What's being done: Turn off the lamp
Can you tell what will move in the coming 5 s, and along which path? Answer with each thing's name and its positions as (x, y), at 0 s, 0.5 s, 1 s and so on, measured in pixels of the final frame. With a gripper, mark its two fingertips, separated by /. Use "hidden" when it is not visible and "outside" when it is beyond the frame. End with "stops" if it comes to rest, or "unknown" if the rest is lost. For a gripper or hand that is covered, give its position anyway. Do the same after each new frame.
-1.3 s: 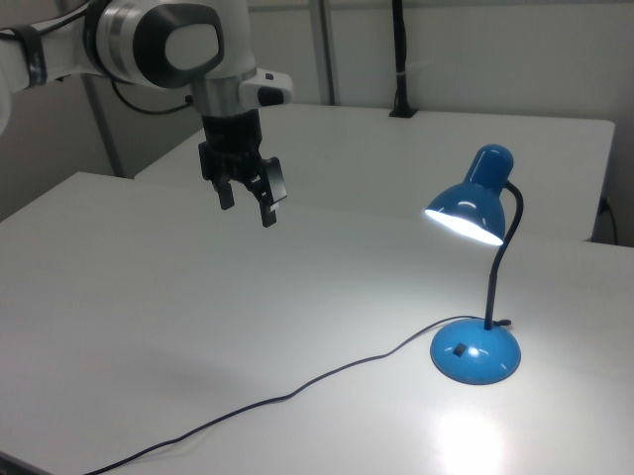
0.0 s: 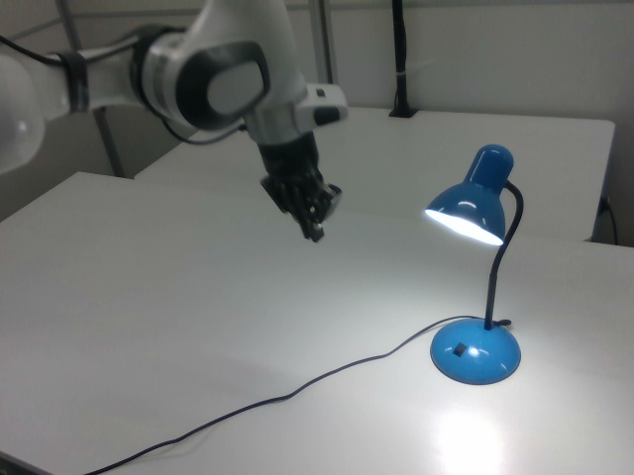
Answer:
blue desk lamp: (477, 265) (477, 265) (482, 269) (491, 276) (499, 283) stops
gripper: (323, 241)/(315, 238) (395, 295)/(394, 295) (439, 326)/(439, 326) (450, 339)/(449, 339) (452, 368)/(452, 368) (476, 400)/(475, 400) (498, 380)/(497, 380) (513, 373)/(513, 373) (515, 380)/(515, 380) (517, 381)/(517, 381) (512, 384)/(512, 384)

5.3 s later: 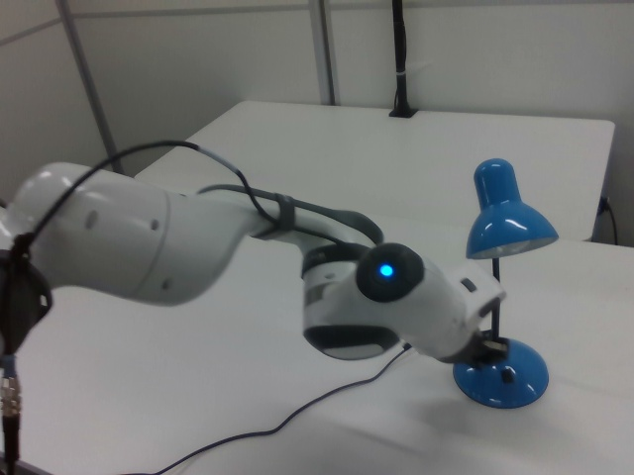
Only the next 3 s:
gripper: (482, 365)/(481, 365) (392, 282)/(391, 282) (335, 242)/(335, 242) (306, 258)/(306, 258) (271, 263)/(271, 263) (257, 255)/(255, 254) (265, 228)/(235, 220)

